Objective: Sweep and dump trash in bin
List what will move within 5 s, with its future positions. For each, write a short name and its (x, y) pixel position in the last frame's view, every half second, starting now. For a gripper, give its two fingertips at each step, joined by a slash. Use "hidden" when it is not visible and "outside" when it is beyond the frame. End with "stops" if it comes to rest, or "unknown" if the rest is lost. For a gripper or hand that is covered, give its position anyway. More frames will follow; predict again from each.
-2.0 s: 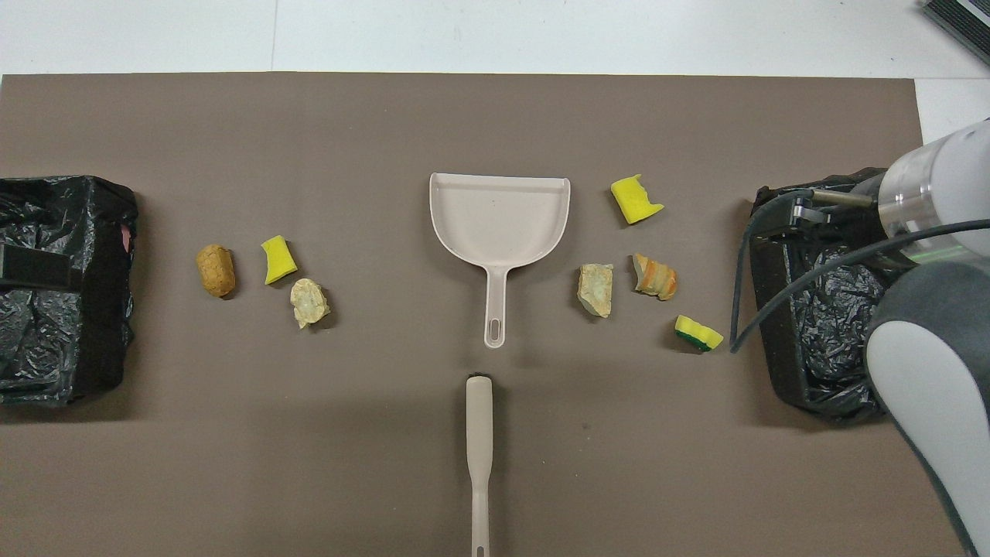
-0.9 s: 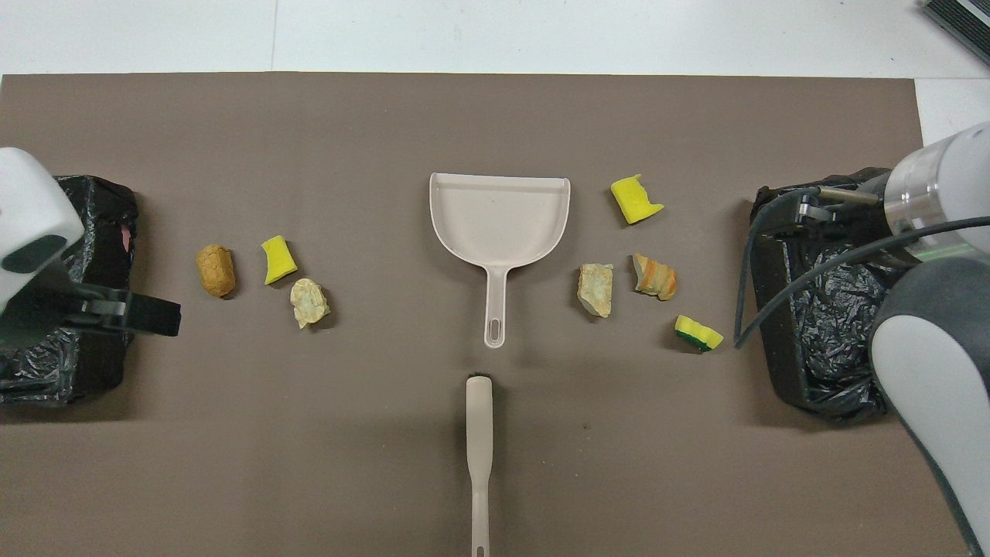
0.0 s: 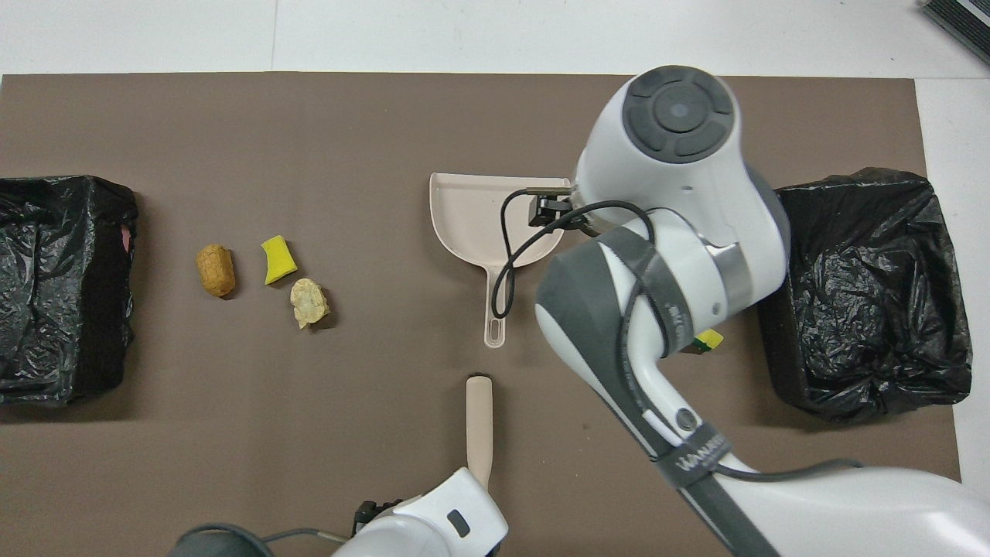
beige dustpan: (498, 235) (498, 235) (498, 235) (498, 235) (482, 225) (468, 217) (465, 233) (457, 243) (452, 253) (447, 259) (442, 262)
beige hand brush: (480, 466) (480, 466) (480, 466) (483, 466) (443, 461) (385, 456) (256, 408) (134, 321) (138, 311) (174, 308) (245, 312)
brown oval nugget: (217, 269) (217, 269) (217, 269) (217, 269) (217, 269) (217, 269) (217, 269) (217, 269) (217, 269) (229, 267) (282, 265)
small yellow sponge piece: (278, 258) (278, 258) (278, 258) (278, 258) (278, 258) (278, 258) (278, 258) (278, 258) (278, 258) (278, 258) (311, 253)
robot's left gripper: (474, 520)/(403, 508) (504, 529)/(442, 520) (510, 518)/(451, 512) (488, 515)/(471, 514) (470, 510)/(453, 509) (399, 507)/(380, 508) (279, 453)/(260, 458) (140, 351)/(120, 356) (141, 337)/(123, 338) (172, 352)/(155, 353) (251, 350)/(235, 351)
robot's right gripper: (614, 232)/(547, 226) (527, 257)/(468, 252) (524, 281)/(468, 277) (509, 285)/(481, 283) (505, 277)/(485, 277) (510, 259)/(493, 269) (532, 248)/(522, 265) (510, 245)/(505, 264) (505, 241)/(505, 260) (502, 241)/(503, 259) (494, 244)/(496, 263)

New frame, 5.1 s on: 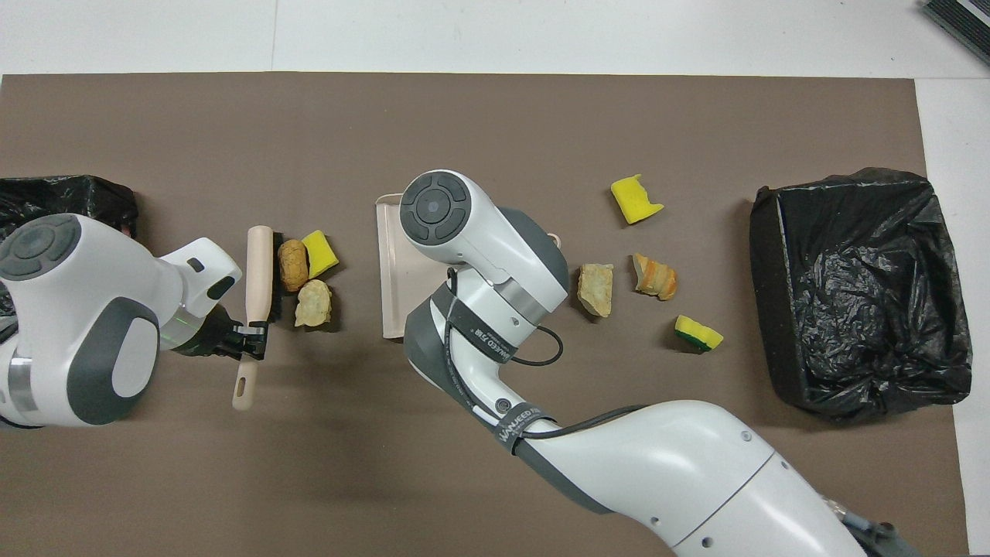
beige dustpan: (441, 263) (439, 263) (438, 263) (437, 264) (435, 265) (435, 265) (438, 265) (445, 264) (465, 257) (531, 251) (638, 239)
beige hand brush: (255, 313) (307, 316) (309, 290) (265, 320) (310, 351) (364, 328) (370, 306) (342, 294) (351, 361) (391, 426) (416, 447)
brown oval nugget: (292, 265) (349, 269) (365, 272) (365, 272) (366, 269) (378, 256) (399, 245) (412, 244) (432, 239) (498, 228) (602, 212)
small yellow sponge piece: (319, 252) (378, 252) (389, 252) (390, 252) (391, 253) (402, 249) hidden hidden (467, 221) (524, 211) (632, 192)
pale rounded bread chunk: (312, 303) (351, 314) (356, 314) (356, 314) (365, 312) (409, 301) (440, 294) (446, 295) (466, 293) (535, 292) (642, 285)
robot's left gripper: (260, 350)/(244, 351) (308, 356)/(292, 356) (319, 333)/(304, 336) (263, 366)/(246, 371) (326, 389)/(310, 394) (383, 362)/(367, 368) (396, 346)/(381, 349) (345, 324)/(329, 328) (363, 398)/(344, 401) (400, 480)/(381, 483) (434, 491)/(417, 494)
robot's right gripper: (494, 244)/(495, 263) (493, 244)/(494, 263) (491, 244)/(493, 263) (491, 244)/(492, 263) (489, 245)/(491, 264) (489, 245)/(490, 264) (490, 244)/(492, 263) (497, 243)/(500, 262) (515, 242)/(517, 261) (597, 223)/(598, 245) (705, 227)/(705, 251)

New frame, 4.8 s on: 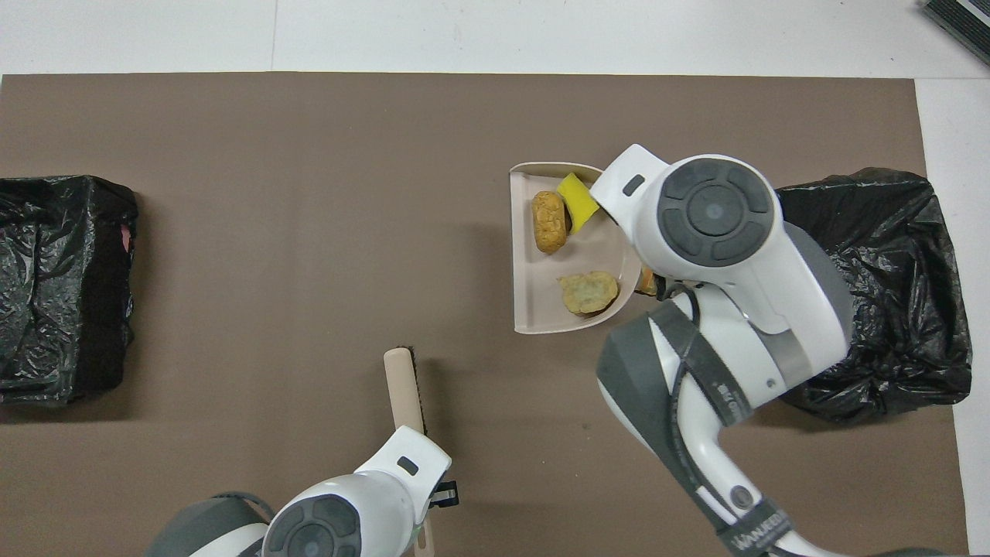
beige dustpan: (583, 248) (707, 229) (863, 264) (945, 284) (920, 283) (907, 280) (911, 277) (914, 275) (905, 278) (900, 287) (897, 297)
brown oval nugget: (549, 221) (668, 201) (820, 239) (902, 259) (837, 267) (806, 273) (809, 275) (809, 275) (809, 275) (809, 275) hidden
small yellow sponge piece: (577, 201) (701, 181) (853, 217) (939, 237) (897, 238) (871, 236) (868, 234) hidden hidden hidden hidden
pale rounded bread chunk: (588, 292) (708, 276) (865, 312) (953, 329) (863, 340) (814, 350) stops
robot's left gripper: (426, 489)/(409, 492) (435, 493)/(419, 496) (432, 489)/(416, 490) (436, 475)/(402, 479) (370, 396)/(310, 411) (272, 371)/(212, 381) (191, 318)/(121, 325) (185, 285)/(108, 287) (104, 244)/(16, 250) (111, 244)/(25, 250) (111, 249)/(25, 254)
robot's right gripper: (660, 230)/(660, 254) (792, 214)/(791, 239) (953, 248)/(954, 272) outside outside outside outside outside outside outside outside

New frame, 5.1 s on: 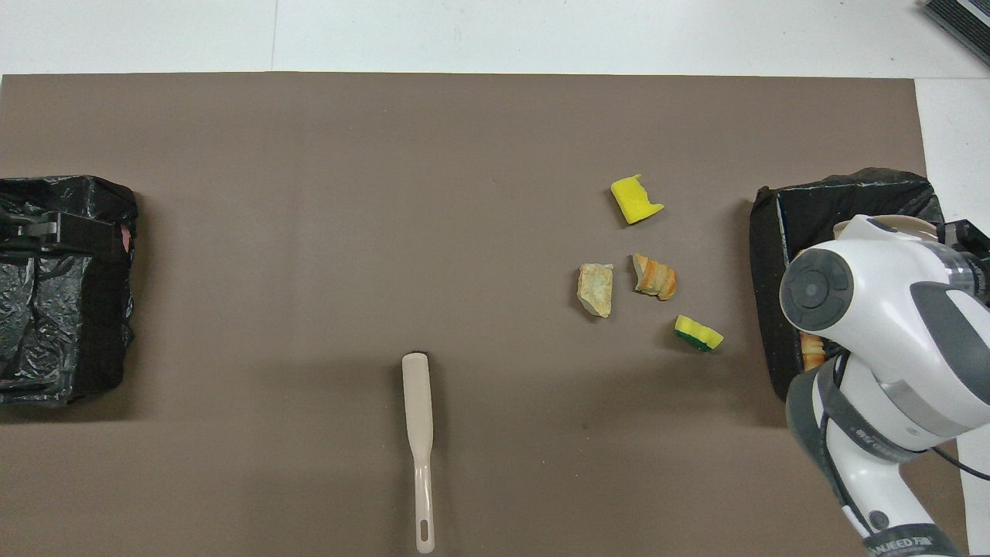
beige dustpan: (896, 299) (896, 300) (905, 285) (909, 276) (923, 277) (923, 270) (947, 262) (920, 272) (909, 272) (837, 242) (690, 207)
robot's right gripper: outside outside outside outside outside outside outside outside outside (954, 230)/(949, 258) (758, 234)/(740, 254)

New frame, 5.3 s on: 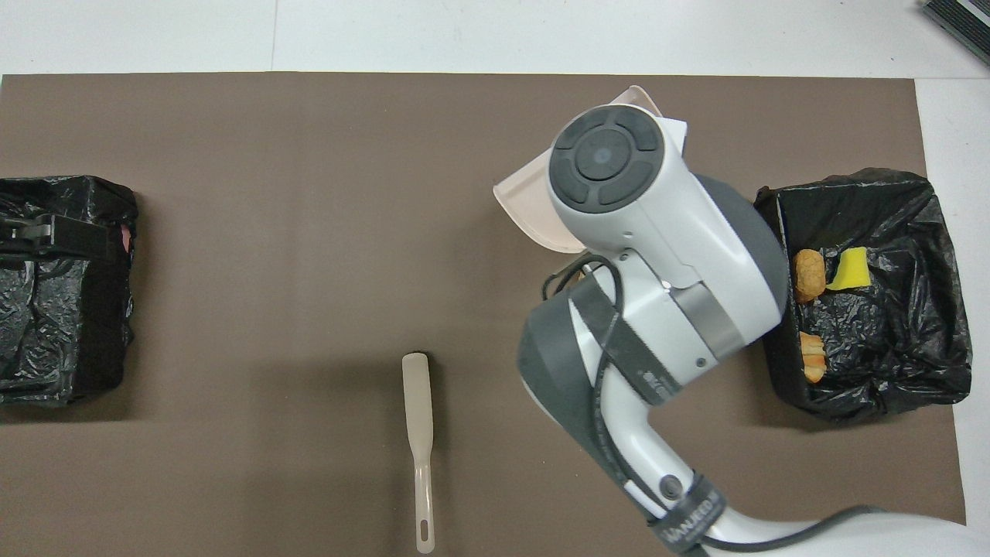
beige dustpan: (594, 192) (475, 218) (433, 233) stops
beige hand brush: (419, 446) (419, 446) (419, 446) (419, 446) (419, 446) hidden (419, 446) (419, 446) (419, 447) (475, 452) (540, 454)
robot's left gripper: (105, 252)/(19, 259) (73, 241)/outside (80, 241)/outside (83, 242)/outside (83, 239)/outside (100, 216)/(18, 225) (167, 186)/(92, 196) (326, 203)/(258, 213) (434, 254)/(375, 255) (450, 297)/(394, 296) (440, 300)/(410, 300)
robot's right gripper: (652, 244)/(630, 257) (484, 284)/(463, 287) (443, 286)/(423, 286) (438, 286)/(419, 286) (452, 268)/(410, 267) (444, 331)/(381, 325) (448, 441)/(387, 442) (445, 498)/(390, 502) (431, 500)/(406, 501) (444, 514)/(427, 512) (533, 518)/(517, 511)

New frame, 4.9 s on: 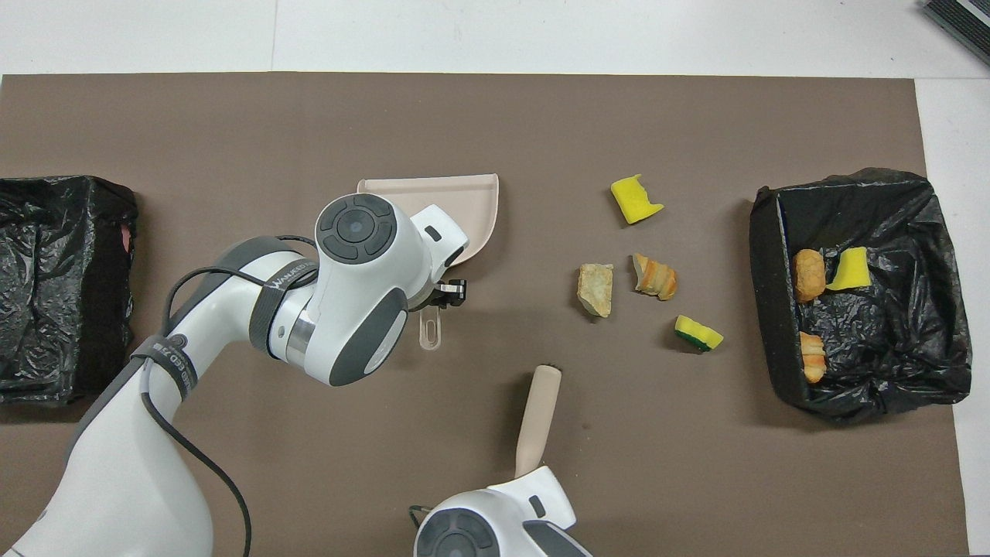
beige dustpan: (428, 238) (430, 237) (394, 204) (379, 244) (406, 273) (435, 284) (445, 285) (445, 283) (444, 283) (444, 285) (442, 300)
beige hand brush: (527, 456) (608, 443) (701, 397) (700, 367) (664, 314) (632, 264) (653, 251) (601, 283) (537, 328) (499, 373) (518, 374)
notched yellow sponge piece: (634, 200) (634, 200) (634, 200) (634, 200) (620, 196) (588, 185) (574, 179) (558, 181) (549, 183) stops
pale angular bread chunk: (596, 289) (596, 289) (596, 289) (596, 289) (593, 288) (588, 285) (587, 285) hidden hidden (560, 314) hidden
orange-striped bread piece: (654, 277) (654, 277) (654, 277) (654, 277) (634, 266) (600, 249) (600, 249) (565, 266) (511, 294) (459, 322) (461, 340)
yellow-green sponge piece: (698, 333) (698, 333) (716, 325) (721, 317) hidden (618, 200) (631, 193) (583, 222) (524, 261) (487, 299) (483, 326)
robot's left gripper: (443, 300)/(407, 299) (430, 298)/(411, 297) (350, 271)/(334, 261) (296, 299)/(287, 281) (329, 306)/(322, 288) (367, 323)/(359, 305) (380, 331)/(371, 314) (383, 332)/(372, 316) (384, 334)/(372, 318) (383, 335)/(372, 319) (373, 345)/(366, 328)
robot's right gripper: (519, 519)/(502, 513) (594, 501)/(577, 492) (685, 447)/(669, 438) (699, 416)/(683, 410) (657, 349)/(641, 344) (609, 311)/(592, 308) (672, 294)/(655, 294) (627, 318)/(611, 320) (537, 377)/(521, 381) (524, 424)/(508, 430) (554, 435)/(536, 441)

